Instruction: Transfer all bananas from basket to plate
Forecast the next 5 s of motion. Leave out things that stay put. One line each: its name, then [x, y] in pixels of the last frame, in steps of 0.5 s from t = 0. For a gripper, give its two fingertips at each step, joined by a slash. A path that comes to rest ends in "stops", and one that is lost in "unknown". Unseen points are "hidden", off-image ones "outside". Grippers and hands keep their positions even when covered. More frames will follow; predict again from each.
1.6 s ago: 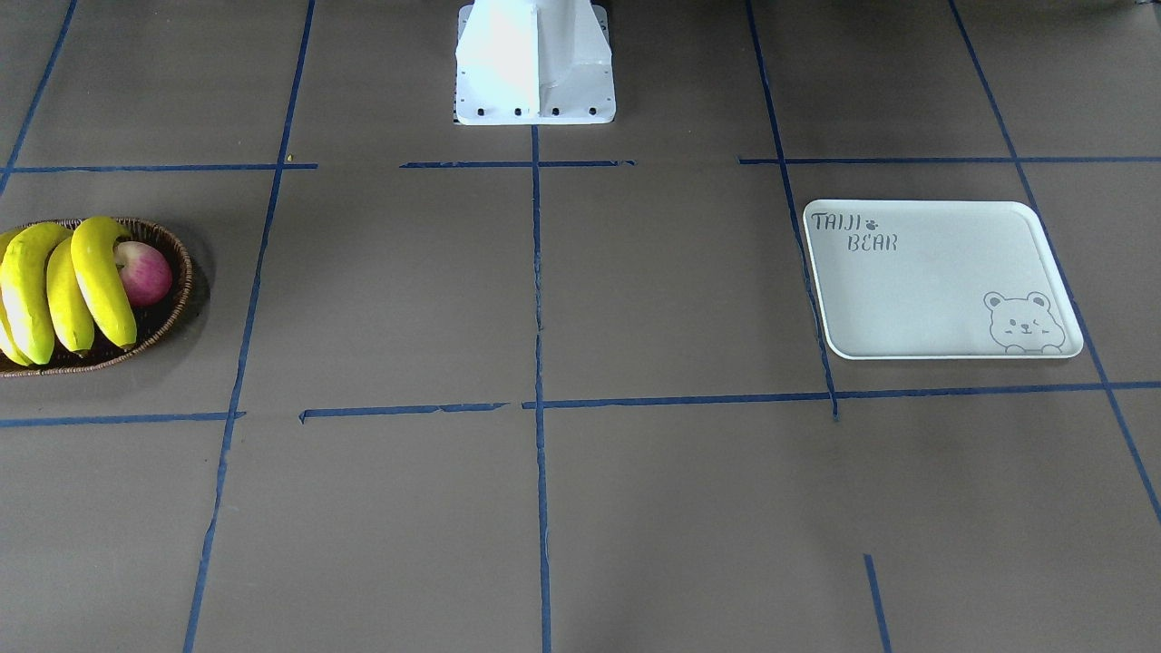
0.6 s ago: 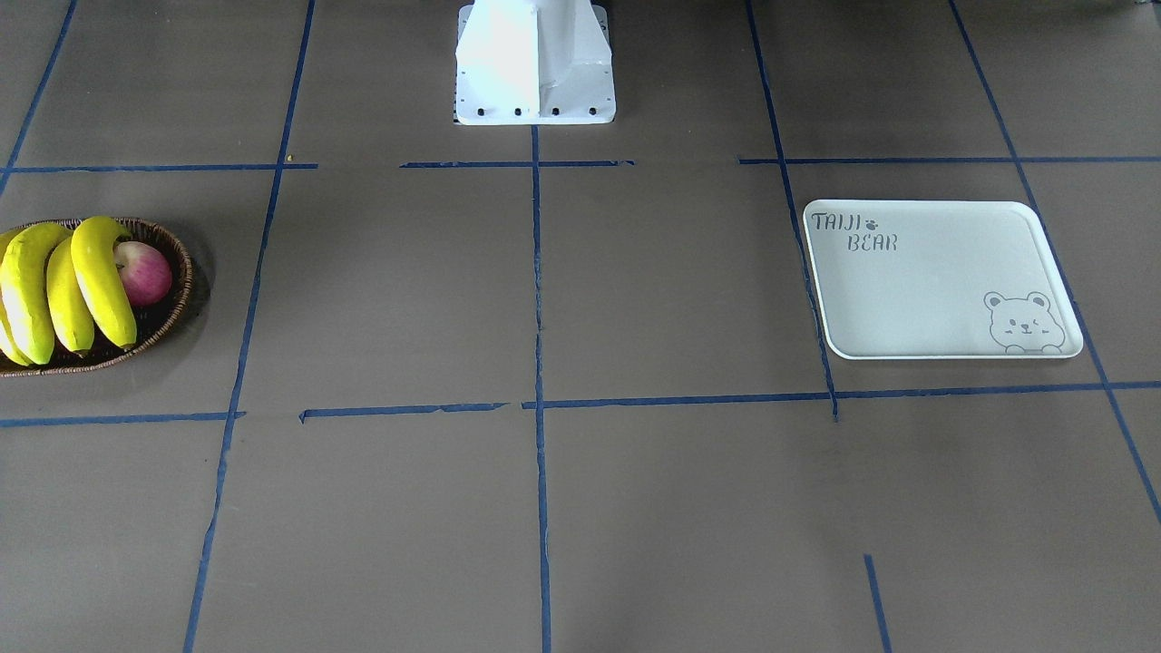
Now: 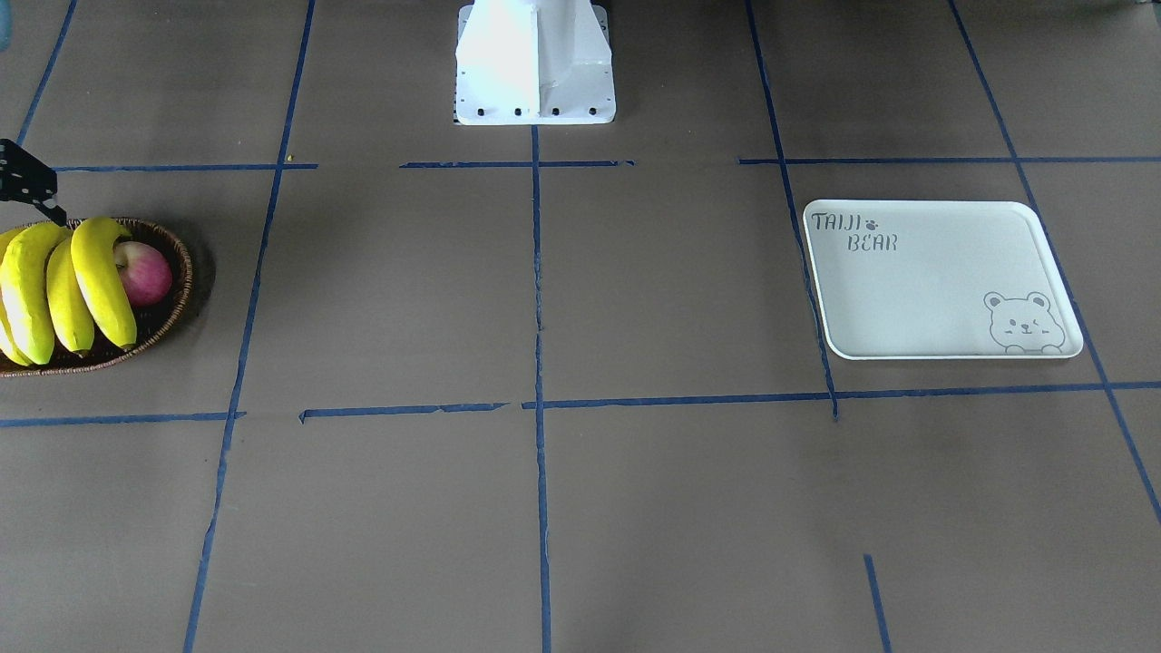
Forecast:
smooth yellow banana: [100, 281] [104, 282] [109, 283] [114, 285] [115, 285] [116, 285] [141, 296] [191, 303] [325, 295] [414, 280] [493, 264]
robot's left gripper: outside outside outside outside outside outside outside outside outside/[1147, 242] [1075, 271]/[1020, 256] [875, 264]/[823, 258]
robot's right gripper: [62, 222]/outside [113, 222]/[38, 243] [133, 225]/[61, 245] [134, 228]/[69, 245] [123, 235]/[94, 243] [121, 230]/[92, 238] [125, 223]/[97, 234] [209, 248]/[182, 261] [350, 235]/[323, 246] [449, 215]/[424, 226] [512, 205]/[486, 216]

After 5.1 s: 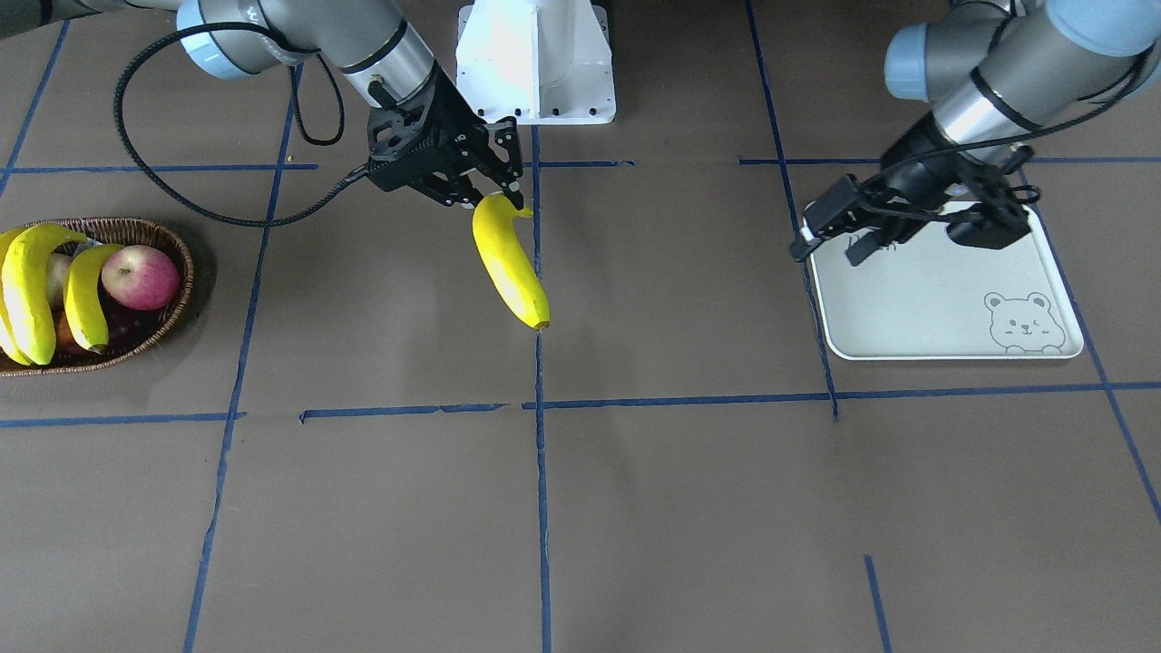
smooth yellow banana: [506, 261] [549, 244] [581, 231] [590, 226] [598, 221] [602, 220] [604, 221] [618, 226] [677, 245] [797, 265] [904, 276]
robot's left gripper: [841, 259]/[790, 254] [712, 231]/[663, 231] [657, 222]/[605, 220] [623, 219]/[569, 216] [614, 225]/[570, 224] [609, 229]/[573, 228] [601, 232]/[580, 232] [610, 237]/[590, 238] [696, 268]/[679, 272] [830, 294]/[817, 303] [941, 287]/[927, 297]
robot's right gripper: [523, 205]/[497, 215] [567, 195]/[541, 206] [596, 177]/[569, 188] [606, 170]/[580, 182] [609, 166]/[582, 179] [610, 164]/[583, 177] [611, 163]/[577, 179] [620, 149]/[555, 180] [582, 172]/[516, 199] [508, 216]/[441, 232] [435, 217]/[361, 226]

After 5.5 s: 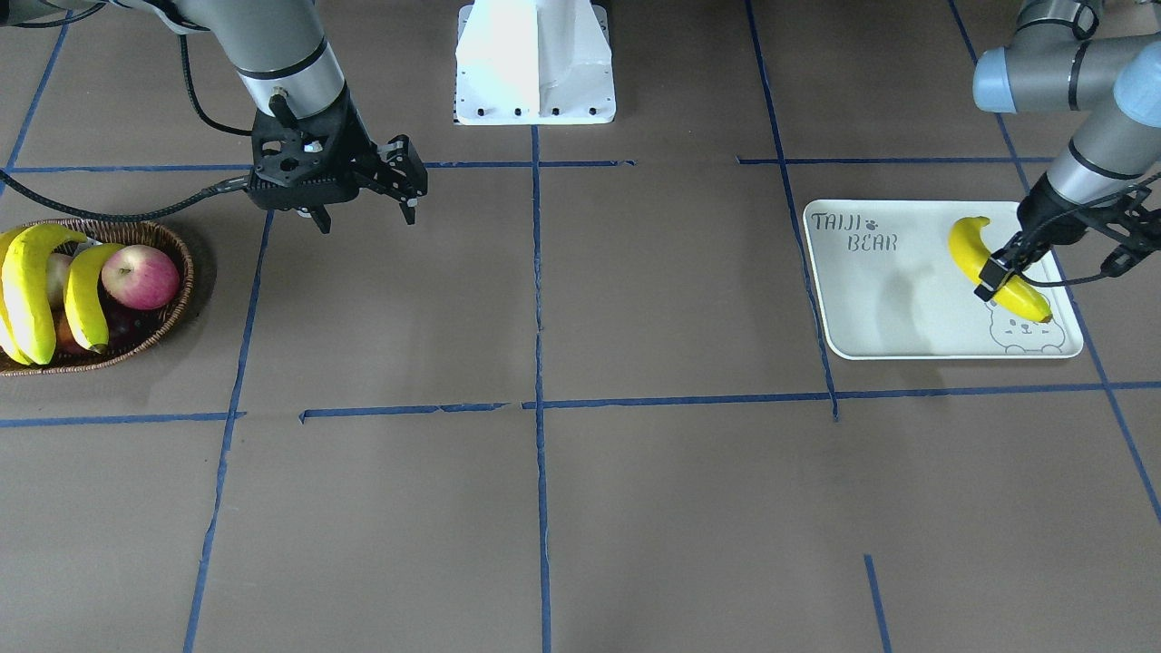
smooth yellow banana: [992, 274] [1033, 288] [1031, 296] stops
robot's left gripper: [1032, 289]/[1016, 300] [1044, 301]/[1028, 311] [1055, 307]/[1024, 321] [1082, 288]/[1038, 298] [1067, 273]/[1021, 271] [1057, 271]/[1010, 268] stops
robot's right gripper: [398, 219]/[320, 227] [394, 217]/[316, 226] [394, 217]/[316, 225] [353, 209]/[275, 220] [242, 206]/[160, 221] [140, 204]/[54, 222] [87, 220]/[1, 236] [57, 238]/outside [71, 241]/outside [70, 240]/outside [73, 244]/[13, 250]

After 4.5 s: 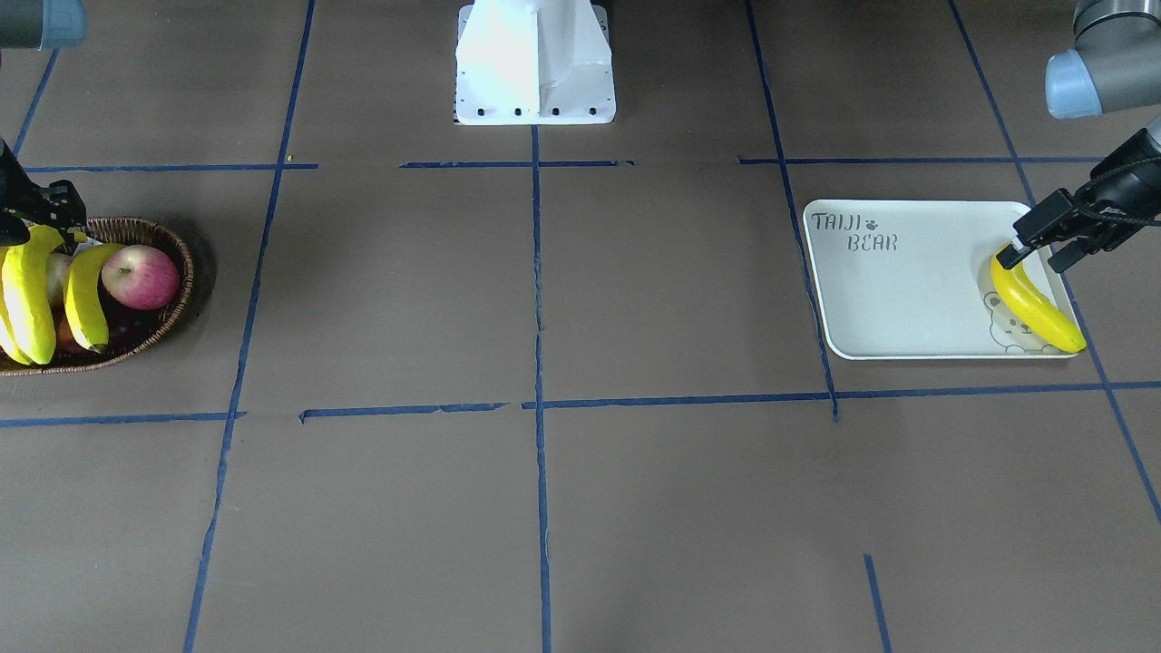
bright greenish-yellow banana: [25, 290] [38, 289] [51, 289] [58, 272] [67, 250] [174, 254] [284, 257] [434, 254] [541, 249] [576, 241] [612, 232]
robot's left gripper: [1052, 269]/[1004, 265] [1052, 269]/[1004, 265] [1051, 268]/[1004, 264] [1049, 268]/[1001, 264] [1049, 268]/[1001, 264] [1034, 275]/[985, 268] [1003, 287]/[959, 282] [905, 276]/[867, 279] [787, 261]/[754, 274] [671, 249]/[634, 261] [658, 254]/[619, 265]
robot's right gripper: [70, 240]/outside [73, 244]/[13, 250] [67, 247]/[32, 251] [63, 232]/[27, 236] [73, 206]/[35, 210] [178, 215]/[142, 222] [338, 212]/[306, 221] [476, 211]/[447, 221] [565, 209]/[536, 217] [624, 195]/[594, 204] [636, 186]/[607, 196]

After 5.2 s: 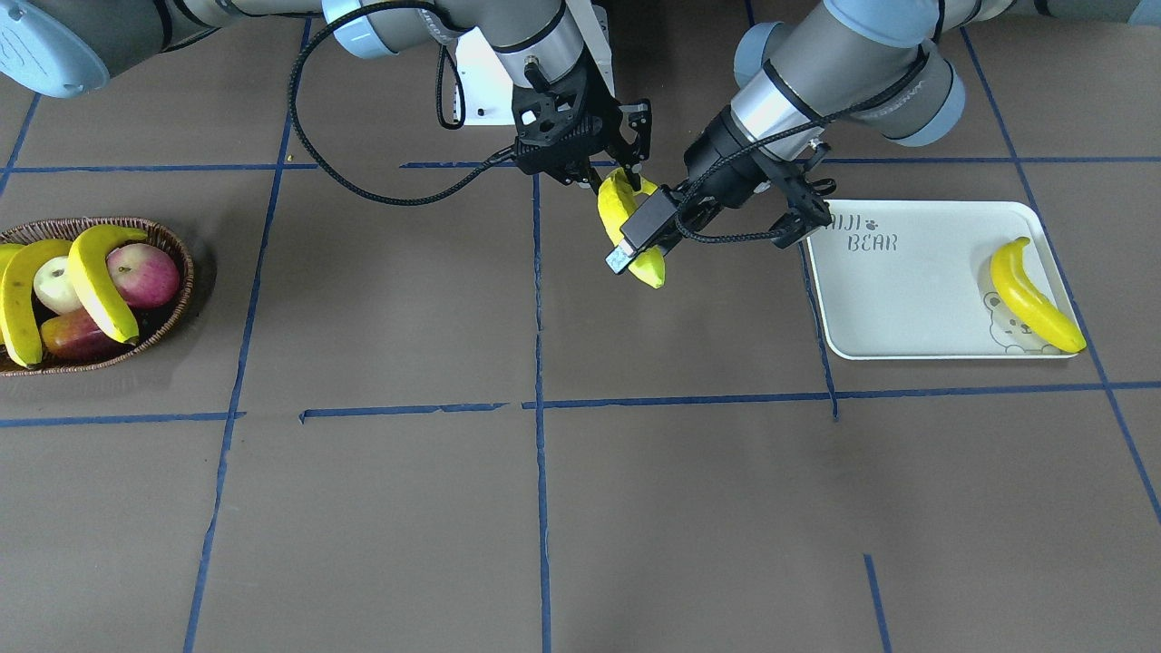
bright greenish-yellow banana: [628, 229] [628, 229] [643, 232] [661, 236] [744, 249] [868, 269] [965, 284] [994, 302] stops
robot's left gripper: [654, 254]/[615, 266] [636, 259]/[613, 267] [629, 256]/[612, 262] [650, 264]/[637, 269] [752, 301]/[742, 309] [898, 316]/[894, 328] [987, 315]/[980, 327] [1016, 329]/[1007, 340] [1051, 319]/[1030, 340] [1072, 290]/[1050, 305] [1062, 281]/[1038, 291]
robot's right gripper: [637, 186]/[607, 195] [637, 185]/[607, 195] [639, 184]/[604, 195] [644, 170]/[573, 194] [560, 181]/[490, 205] [456, 237]/[383, 253] [334, 262]/[256, 280] [237, 257]/[153, 280] [211, 258]/[127, 282] [122, 259]/[34, 287] [54, 244]/outside

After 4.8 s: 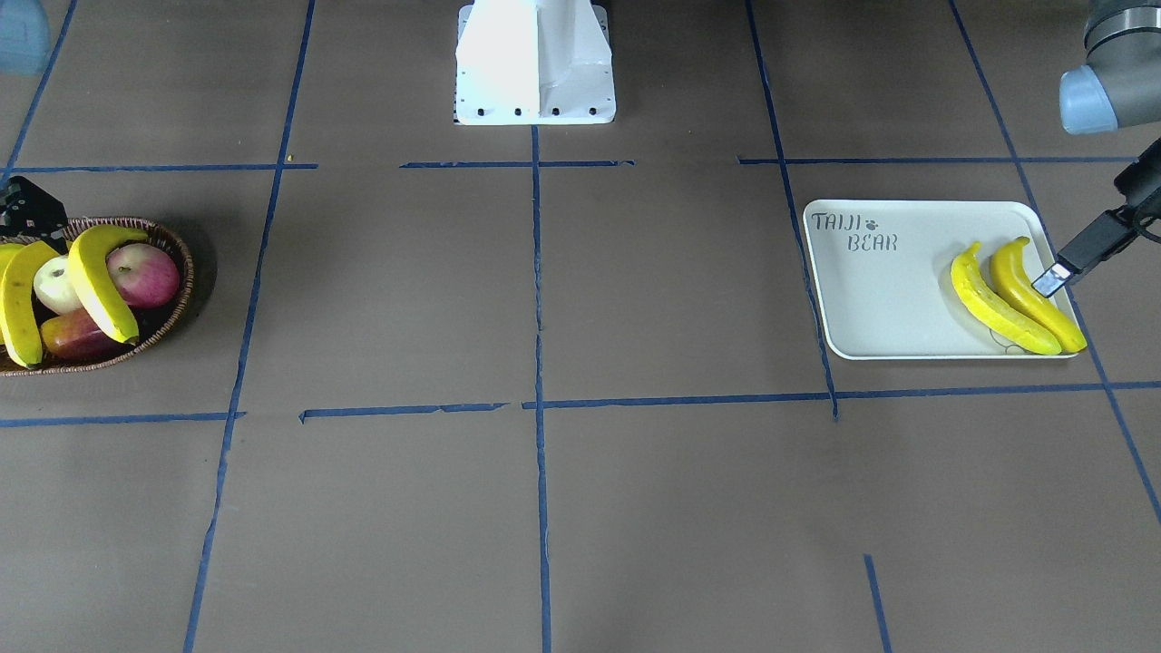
curved yellow banana: [96, 281] [96, 281] [96, 282] [95, 283] [96, 284] [100, 286] [103, 288] [156, 278] [223, 264] [319, 250] [421, 235]
robot's left gripper: [1065, 282]/[1042, 294] [1058, 280]/[1034, 290] [1044, 279]/[1019, 289] [1040, 278]/[1014, 289] [1038, 278]/[1012, 289] [1037, 278]/[1010, 288] [1037, 277]/[1010, 287] [1035, 275]/[1008, 284] [976, 277]/[944, 276] [875, 280]/[840, 276] [770, 281]/[736, 279]
robot's right gripper: [63, 249]/outside [89, 242]/[9, 262] [131, 235]/[59, 251] [137, 236]/[70, 250] [125, 243]/[68, 253] [117, 247]/[67, 254] [111, 248]/[81, 253] [126, 221]/[95, 227] [213, 212]/[183, 222] [367, 206]/[339, 216] [464, 184]/[436, 195]

